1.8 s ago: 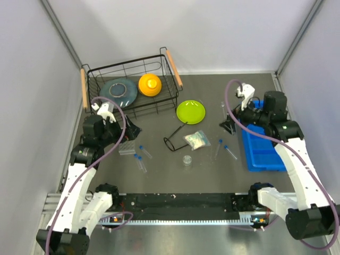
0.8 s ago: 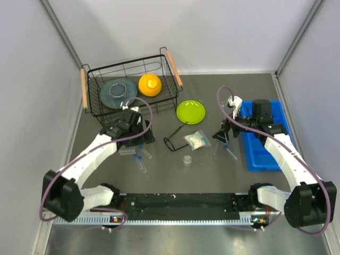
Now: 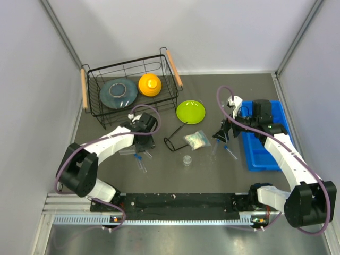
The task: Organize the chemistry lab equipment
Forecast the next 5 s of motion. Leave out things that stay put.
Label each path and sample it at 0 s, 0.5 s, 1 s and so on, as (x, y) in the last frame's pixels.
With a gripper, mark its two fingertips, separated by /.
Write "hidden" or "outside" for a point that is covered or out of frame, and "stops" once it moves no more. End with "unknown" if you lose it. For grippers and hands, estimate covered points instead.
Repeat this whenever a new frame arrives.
blue-capped test tube: (146, 152) (146, 152) (146, 152) (160, 148) (180, 144) (190, 144) (191, 145) (192, 145) (192, 144) (181, 140) (154, 131)
robot's left gripper: (145, 150)/(151, 148) (144, 154)/(150, 152) (147, 154)/(149, 153) (151, 147)/(153, 147) (178, 145)/(179, 145) (190, 146)/(192, 147) (192, 147)/(193, 148) (192, 146)/(193, 147) (191, 146)/(193, 147) (164, 135)/(176, 141) (117, 130)/(133, 135)
robot's right gripper: (213, 135)/(222, 124) (213, 135)/(223, 124) (213, 135)/(223, 123) (213, 137)/(221, 125) (201, 135)/(202, 125) (193, 141)/(197, 133) (191, 139)/(194, 134) (191, 139)/(192, 137) (190, 138)/(191, 138) (184, 134)/(184, 133) (147, 126)/(147, 126)

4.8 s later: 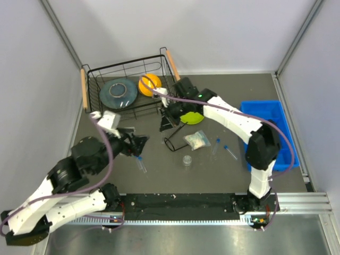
blue-capped test tube: (164, 134) (137, 126) (129, 126) (130, 129) (131, 132) stops
robot's left gripper: (134, 130)/(148, 135) (102, 133)/(119, 137) (96, 137)/(113, 140) (94, 139)/(110, 141) (94, 139)/(110, 141) (94, 139)/(111, 141) (94, 139)/(111, 141) (94, 139)/(111, 141) (95, 139)/(112, 142) (97, 143)/(114, 146) (124, 146)/(143, 149)
robot's right gripper: (160, 130)/(160, 130) (132, 123)/(133, 123) (123, 122)/(124, 121) (124, 124)/(124, 123) (123, 125)/(123, 124) (124, 126)/(124, 125) (124, 126)/(124, 125) (125, 127)/(126, 127) (127, 131)/(128, 128) (130, 133)/(135, 120) (174, 129)/(177, 115)

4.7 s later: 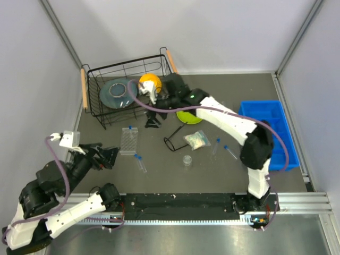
blue-capped test tube: (231, 152) (231, 152) (231, 152) (231, 152) (231, 152) (231, 153) (231, 153) (222, 147) (210, 139) (210, 140) (210, 142)
robot's left gripper: (102, 143)/(119, 146) (134, 153)/(152, 155) (147, 159)/(164, 159) (153, 156)/(170, 156) (151, 152)/(167, 152) (151, 149)/(167, 149) (155, 146)/(170, 146) (177, 144)/(186, 143) (199, 133)/(206, 132) (206, 134)/(213, 133) (205, 137)/(209, 137)
robot's right gripper: (144, 127)/(148, 112) (188, 137)/(191, 120) (212, 135)/(221, 123) (219, 140)/(227, 130) (226, 150)/(233, 141) (229, 155)/(234, 149) (231, 155)/(232, 153) (226, 147)/(227, 146) (211, 140)/(211, 139) (209, 142)/(209, 141) (208, 143)/(208, 142)

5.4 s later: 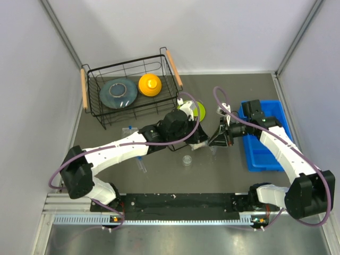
blue-capped test tube: (209, 142) (170, 135) hidden hidden hidden hidden hidden hidden hidden (126, 135) (126, 135)
robot's left gripper: (206, 138)/(208, 138) (173, 130)/(175, 130) (130, 128)/(132, 128) (123, 127)/(125, 126) (123, 129)/(125, 128) (123, 129)/(125, 128) (122, 131)/(127, 128) (116, 130)/(130, 124) (116, 133)/(132, 129) (123, 137)/(138, 134) (128, 138)/(142, 136)
robot's right gripper: (208, 144)/(208, 143) (212, 147)/(214, 137) (214, 146)/(217, 136) (214, 146)/(217, 137) (214, 146)/(217, 137) (214, 146)/(217, 137) (214, 146)/(217, 137) (215, 145)/(218, 137) (215, 145)/(222, 139) (211, 150)/(220, 146) (215, 149)/(219, 147)

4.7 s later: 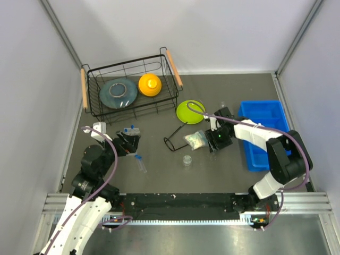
blue-capped test tube: (214, 147) (217, 146) (219, 144) (213, 144) (209, 147) (208, 148) (208, 149) (185, 141) (151, 133) (134, 129) hidden
robot's left gripper: (125, 138)/(139, 135) (133, 139)/(145, 137) (155, 140)/(162, 139) (182, 143)/(188, 142) (199, 140)/(208, 138) (202, 144)/(209, 142) (205, 144)/(206, 144) (191, 141)/(192, 141) (132, 128)/(134, 127) (127, 128)/(129, 127) (134, 131)/(136, 131)
robot's right gripper: (211, 151)/(219, 148) (217, 148)/(220, 146) (219, 144)/(220, 144) (214, 144)/(215, 143) (209, 146)/(210, 145) (208, 148)/(209, 147) (208, 148)/(209, 148) (210, 152)/(213, 146) (214, 150)/(217, 143) stops

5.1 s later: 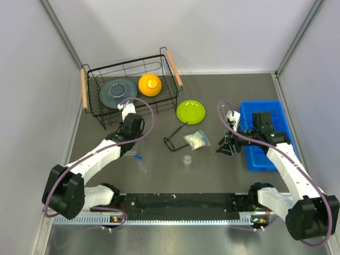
robot's left gripper: (134, 131)/(136, 130) (133, 128)/(135, 128) (132, 126)/(134, 126) (133, 127)/(135, 126) (133, 130)/(134, 129) (130, 131)/(137, 130) (121, 134)/(137, 130) (113, 149)/(128, 141) (95, 155)/(110, 144) (87, 159)/(101, 147) (87, 158)/(100, 147)
robot's right gripper: (216, 150)/(219, 143) (216, 150)/(219, 143) (216, 149)/(219, 143) (217, 149)/(220, 143) (217, 149)/(221, 142) (218, 148)/(221, 142) (217, 150)/(219, 142) (178, 169)/(177, 160) (147, 164)/(153, 156) (143, 164)/(150, 157) (140, 166)/(148, 158)

